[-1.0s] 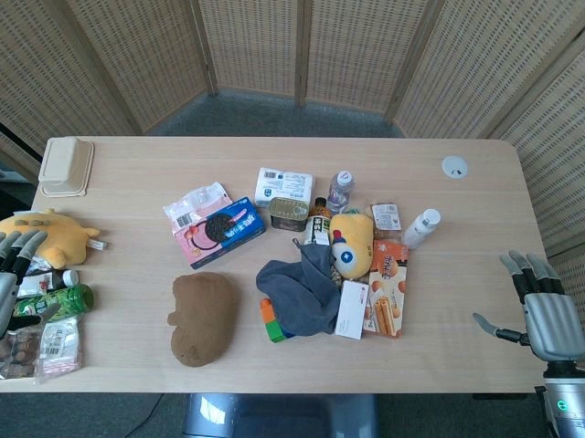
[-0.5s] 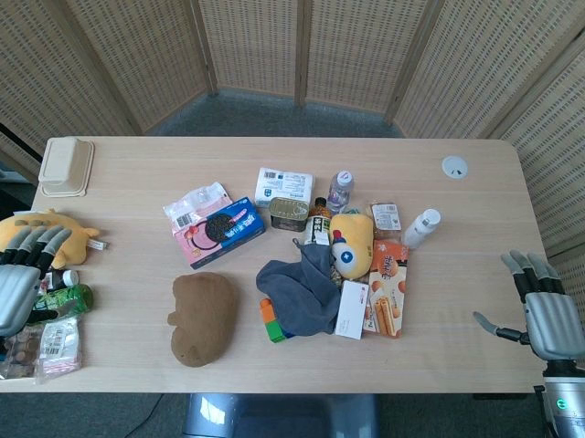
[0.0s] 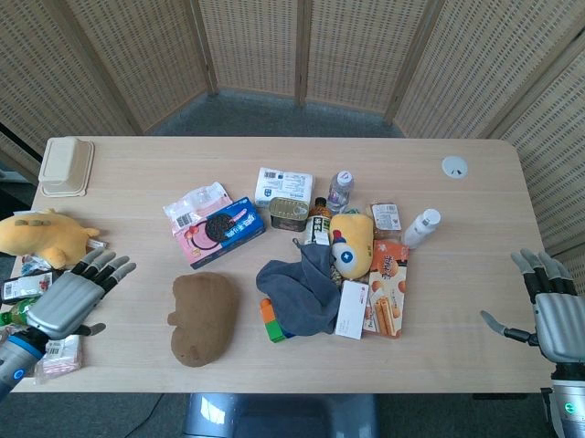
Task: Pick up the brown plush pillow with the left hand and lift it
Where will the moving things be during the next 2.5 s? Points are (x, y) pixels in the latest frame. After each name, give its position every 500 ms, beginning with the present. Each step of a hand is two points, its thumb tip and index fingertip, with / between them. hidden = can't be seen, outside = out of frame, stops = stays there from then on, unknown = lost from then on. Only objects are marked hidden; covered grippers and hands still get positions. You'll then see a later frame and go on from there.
brown plush pillow: (203, 318) (203, 318) (211, 321) (206, 315) (179, 257) (161, 192)
left robot hand: (104, 326)/(135, 265) (159, 316)/(199, 270) (190, 315)/(235, 279) (184, 308)/(216, 277) (152, 266)/(174, 218) (135, 214)/(140, 151)
right robot hand: (481, 311)/(512, 255) (505, 314)/(545, 257) (531, 317)/(578, 262) (525, 315)/(569, 260) (512, 314)/(553, 259) (509, 315)/(550, 260)

